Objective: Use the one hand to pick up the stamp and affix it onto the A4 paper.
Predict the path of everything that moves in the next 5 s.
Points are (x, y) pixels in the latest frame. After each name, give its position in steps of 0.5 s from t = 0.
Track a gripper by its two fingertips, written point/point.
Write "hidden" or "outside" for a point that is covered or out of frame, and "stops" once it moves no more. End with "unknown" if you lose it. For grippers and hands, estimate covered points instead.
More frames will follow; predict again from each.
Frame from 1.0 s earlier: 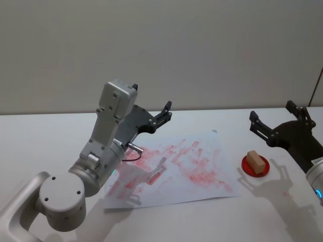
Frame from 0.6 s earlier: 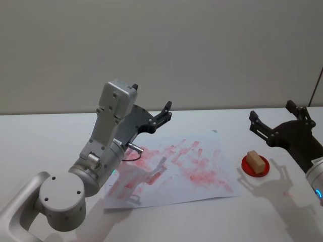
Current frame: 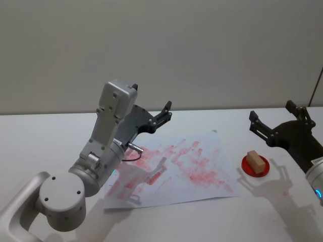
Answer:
wooden stamp: (256, 162) (256, 162) (256, 162) (256, 162) (256, 162) (256, 162) (256, 162) (253, 162) (247, 160) (235, 150) (218, 158)
red ink pad: (255, 166) (255, 166) (255, 166) (255, 166) (255, 166) (255, 166) (255, 166) (253, 166) (250, 168) stops
robot's right gripper: (252, 116)/(286, 105) (254, 119)/(288, 108) (264, 135)/(298, 126) (263, 151)/(295, 141) (250, 160)/(279, 149) (240, 164)/(268, 153) (235, 166)/(260, 155) (240, 164)/(252, 159) (242, 161)/(248, 158) (227, 146)/(233, 142) (201, 149)/(206, 145)

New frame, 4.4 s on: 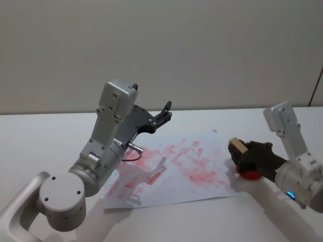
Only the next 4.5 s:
wooden stamp: (238, 149) (221, 157) (204, 165) (191, 169) (194, 157) (202, 144) (233, 134) (265, 148) (264, 153) (254, 156)
robot's right gripper: (232, 149)/(237, 145) (205, 147)/(210, 142) (189, 165)/(194, 161) (184, 177)/(188, 173) (183, 171)/(187, 167) (194, 142)/(199, 138) (226, 133)/(232, 129) (257, 149)/(264, 146) (256, 154)/(262, 152) (247, 158)/(252, 155)

